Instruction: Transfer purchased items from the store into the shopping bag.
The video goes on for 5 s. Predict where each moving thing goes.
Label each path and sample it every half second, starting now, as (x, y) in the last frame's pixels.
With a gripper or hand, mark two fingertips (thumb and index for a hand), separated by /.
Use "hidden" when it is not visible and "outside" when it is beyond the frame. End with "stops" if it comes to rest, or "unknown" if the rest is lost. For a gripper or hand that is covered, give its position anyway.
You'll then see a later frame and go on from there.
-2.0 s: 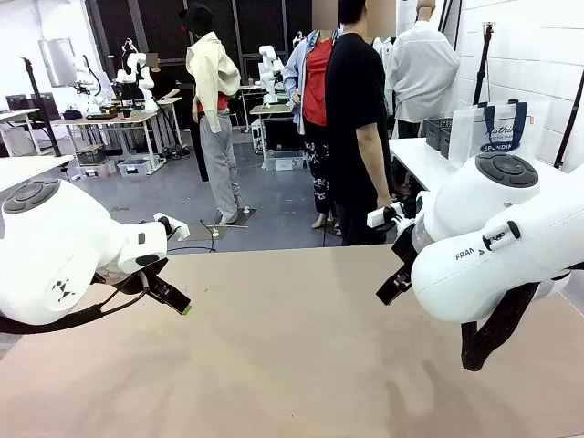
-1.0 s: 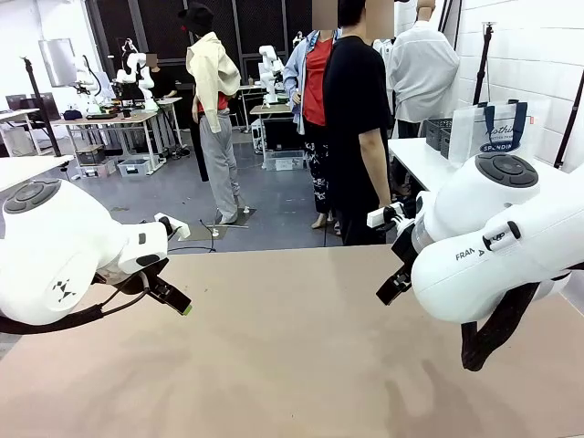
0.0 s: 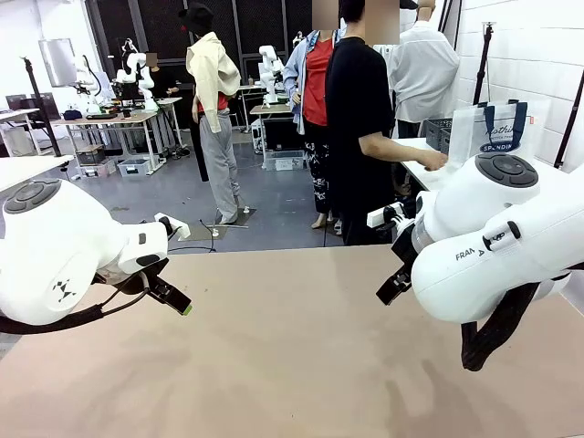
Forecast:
translucent shopping bag with navy handles: (496, 137) (498, 136) (491, 132) (471, 123) (451, 113) (397, 137) (352, 172) (322, 226) (306, 244) (298, 252) (291, 260)
hand on the left: (444, 158)/(446, 165) (452, 152)/(454, 163) (448, 145)/(450, 159) (426, 137)/(428, 149) (404, 129)/(405, 140) (361, 136)/(362, 147) (328, 157)/(328, 171) (307, 199)/(305, 217) (291, 210)/(290, 230) (278, 220)/(277, 240) (265, 230)/(264, 251)
hand on the right: outside outside outside outside outside outside (358, 195)/(361, 215) (346, 215)/(349, 244) (334, 215)/(340, 261) (329, 219)/(339, 266) (324, 222)/(337, 270)
robot's left gripper: (187, 312)/(159, 294) (187, 312)/(159, 294) (187, 312)/(159, 294) (187, 312)/(159, 294) (187, 312)/(159, 294) (187, 312)/(159, 294) (187, 312)/(159, 294) (187, 312)/(159, 294) (187, 312)/(159, 294) (193, 315)/(165, 298) (197, 289)/(170, 281)
robot's right gripper: (413, 280)/(383, 302) (413, 280)/(383, 302) (413, 280)/(383, 302) (413, 280)/(383, 302) (413, 280)/(383, 302) (413, 280)/(383, 302) (413, 280)/(383, 302) (413, 280)/(383, 302) (413, 280)/(383, 302) (404, 288)/(374, 310) (396, 271)/(365, 289)

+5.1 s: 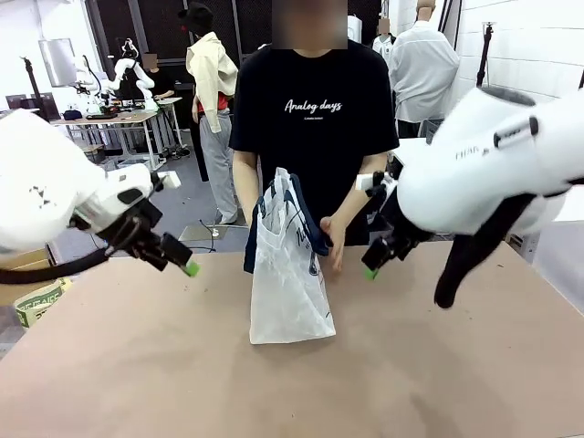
dark gray plastic basket: hidden (481, 144) (481, 144) (481, 144) (481, 144) (481, 144) (481, 144) (478, 145) (471, 136) (464, 127) (464, 149)
hand on the left: (262, 232)/(262, 253) (271, 223)/(270, 243) (269, 219)/(267, 238) (281, 225)/(280, 244) (334, 233)/(325, 247) (396, 221)/(384, 232) (409, 201)/(403, 213) (434, 165)/(425, 178) (445, 137)/(445, 148) (441, 125)/(455, 133) (431, 141)/(445, 153)
hand on the right: (323, 223)/(337, 271) (392, 234)/(400, 245) (386, 235)/(394, 246) (371, 219)/(381, 234) outside (426, 138)/(425, 151) (454, 132)/(449, 151) (450, 132)/(451, 147) (437, 124)/(442, 134) (423, 116)/(429, 125) (423, 130)/(429, 142)
robot's left gripper: (195, 276)/(167, 270) (209, 214)/(178, 213) (217, 204)/(187, 204) (222, 202)/(188, 206) (247, 183)/(209, 192) (250, 182)/(212, 191) (262, 188)/(224, 197) (265, 192)/(227, 201) (272, 196)/(234, 208) (274, 207)/(237, 218) (274, 211)/(240, 221)
robot's right gripper: (397, 261)/(366, 277) (381, 205)/(345, 215) (370, 191)/(334, 201) (370, 185)/(329, 191) (342, 176)/(301, 180) (335, 179)/(294, 181) (322, 192)/(282, 191) (323, 197)/(281, 197) (324, 207)/(283, 206) stops

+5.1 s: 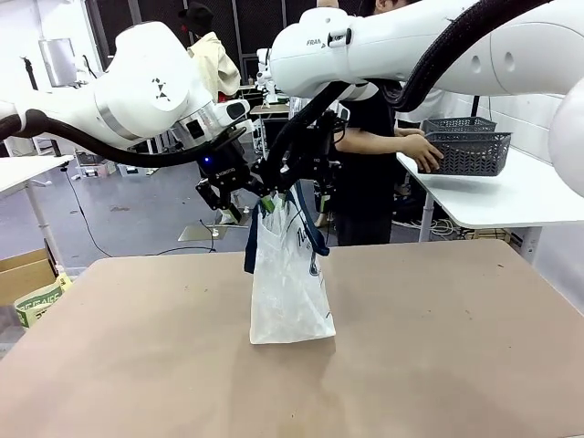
dark gray plastic basket: (464, 153) (451, 174) (423, 205) (426, 238) (432, 269) (443, 284) (447, 291) stops
brown spiral notebook: hidden hidden (408, 199) (411, 232) (416, 262) (427, 276) (433, 284) (439, 277) (446, 270) (434, 231) (376, 163)
black stapler: hidden hidden hidden hidden hidden hidden hidden hidden hidden (420, 231) (401, 169)
black-handled scissors: hidden hidden hidden hidden (425, 269) (432, 281) (433, 287) stops
beige tape roll: hidden hidden hidden hidden (439, 298) (449, 318) (452, 328) stops
hand on the left: (429, 144)/(443, 157) (399, 153)/(411, 172) (368, 170)/(372, 194) (373, 196)/(371, 224) (378, 219)/(372, 251) (391, 233)/(385, 259) (410, 260)/(416, 273) (420, 259)/(418, 275) (429, 257)/(420, 277) (419, 222)/(409, 241) (360, 153)/(360, 167)
hand on the right: (423, 132)/(429, 145) (411, 143)/(411, 159) (389, 166)/(403, 180) (397, 188)/(413, 205) (405, 209)/(423, 227) (409, 221)/(428, 238) (412, 226)/(430, 242) (410, 217)/(425, 233) (409, 208)/(420, 224) (429, 229)/(440, 245) (459, 281)/(479, 293)
robot's left gripper: (272, 212)/(241, 221) (264, 217)/(251, 221) (251, 219)/(251, 220) (225, 224)/(224, 225) (205, 232)/(205, 232) (199, 229)/(198, 229) (218, 233)/(217, 233) stops
robot's right gripper: (318, 212)/(285, 210) (303, 218)/(291, 217) (312, 223)/(312, 223) (338, 213)/(338, 213) (352, 218)/(352, 218) (356, 217)/(355, 217) (350, 224)/(349, 224) stops

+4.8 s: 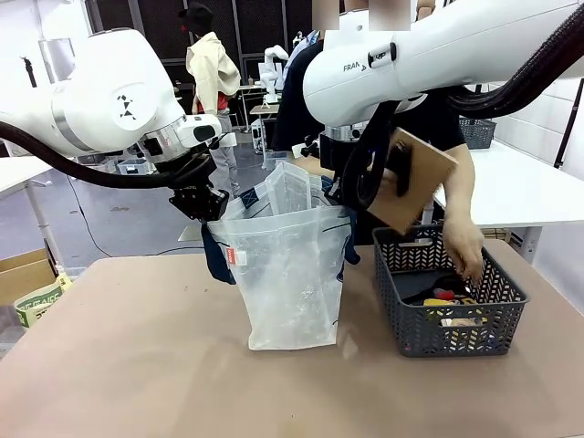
brown spiral notebook: (410, 180) (325, 138) (278, 103) (280, 151) (270, 162) (269, 168) (275, 193) (283, 252) (289, 299) stops
black stapler: (401, 169) hidden (256, 81) (254, 147) (250, 155) (249, 164) (251, 183) (259, 229) (268, 270) (283, 290) (298, 309)
large yellow utility knife: (468, 306) (468, 306) (460, 266) (457, 232) (464, 224) (466, 222) (469, 218) (470, 215) (455, 207) (381, 184) (306, 162)
hand on the left: (395, 170)/(391, 185) (308, 127)/(315, 139) (266, 82)/(250, 88) (275, 123)/(260, 137) (271, 146)/(240, 151) (271, 150)/(240, 155) (270, 167)/(240, 172) (276, 214)/(249, 221) (280, 243)/(256, 252) (278, 205)/(258, 212) (276, 167)/(261, 173)
hand on the right: (459, 268)/(475, 284) (459, 301)/(485, 308) (463, 267)/(485, 277) (463, 224)/(480, 235) (474, 214)/(488, 226) (476, 213)/(490, 226) (480, 209)/(494, 222) (482, 206)/(495, 218) (469, 197)/(482, 209) (401, 168)/(409, 182) (333, 140)/(337, 154)
robot's left gripper: (219, 235)/(218, 235) (219, 235)/(218, 235) (216, 238)/(215, 238) (210, 237)/(210, 237) stops

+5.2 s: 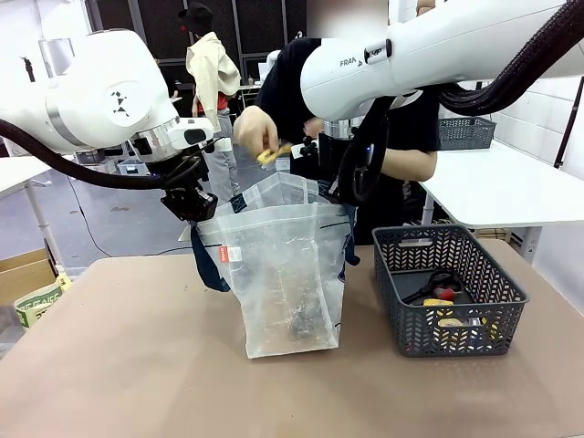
large yellow utility knife: (276, 152) (278, 295) (280, 324) stops
yellow tape measure: (438, 308) (438, 308) (438, 308) (440, 306) (455, 284) (472, 246) (464, 242) (456, 238) hidden hidden hidden
black-handled scissors: (433, 287) (433, 287) (433, 287) (433, 288) (433, 283) (435, 272) (438, 278) (442, 285) (369, 212) (297, 140) (263, 174)
red tape roll: (443, 295) (443, 295) hidden hidden hidden (459, 250) hidden hidden hidden (282, 131) (267, 153)
beige tape roll: (452, 328) (452, 328) (452, 328) (452, 328) (452, 328) (452, 328) (452, 328) (452, 328) (385, 244) (318, 161) (278, 191)
hand on the left: (275, 151)/(262, 157) (266, 188)/(252, 199) (345, 230)/(334, 242) (428, 267)/(420, 279) (436, 270)/(427, 283) (441, 273)/(430, 280) (443, 289)/(431, 297) (444, 305)/(433, 315) (377, 225)/(372, 244) (311, 145)/(312, 174) (277, 170)/(271, 197)
hand on the right: (306, 129)/(308, 143) (394, 186)/(403, 203) (419, 251)/(438, 262) (428, 304)/(456, 308) (445, 282)/(471, 287) (471, 241)/(491, 253) (463, 236)/(480, 252) (455, 232)/(468, 251) (404, 201)/(414, 218) (353, 169)/(359, 185) (311, 140)/(314, 155)

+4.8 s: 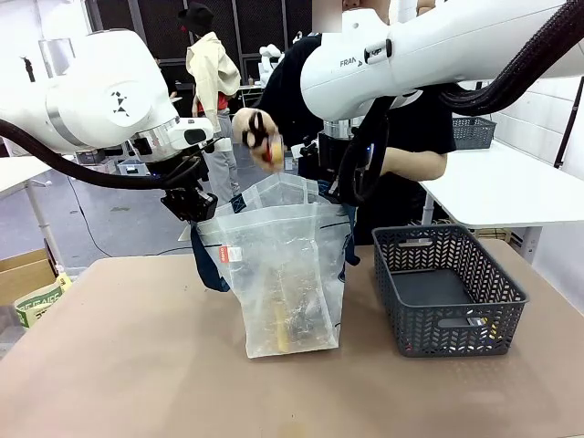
yellow tape measure: hidden (299, 135) (289, 145) (282, 203) (276, 262) (270, 308) stops
black-handled scissors: (256, 132) (273, 235) (291, 312) stops
red tape roll: (267, 153) hidden (294, 297) stops
beige tape roll: (276, 151) (282, 251) (276, 318) (275, 321) (274, 324) stops
white marker with blue cap: (474, 323) (474, 323) (474, 323) (474, 323) (474, 323) (474, 323) (468, 321) (454, 302) (446, 275) (439, 270) (432, 268)
slim yellow cutter: (485, 322) (485, 322) (485, 322) (485, 322) (485, 322) (484, 322) (479, 320) (464, 305) (455, 279) (448, 275) (440, 272)
white marker with red cap: (429, 344) (429, 344) (429, 344) (429, 344) (429, 344) (429, 344) (429, 344) (434, 336) (447, 315) (439, 318) (432, 316)
hand on the left: (274, 134)/(273, 168) (283, 224)/(268, 240) (269, 131)/(260, 173) (270, 140)/(259, 171) (271, 148)/(258, 169) (303, 176)/(290, 188) (430, 268)/(419, 280) (432, 305)/(421, 319) (442, 307)/(432, 318) (440, 307)/(431, 318) (436, 302)/(427, 315)
hand on the right: (319, 145)/(326, 162) (298, 131)/(296, 144) (289, 140)/(284, 158) (323, 151)/(323, 170) (356, 162)/(363, 183) (399, 197)/(412, 216) (458, 302)/(481, 309) (439, 297)/(466, 308) (437, 274)/(461, 289) (432, 268)/(455, 286) (428, 265)/(446, 282)

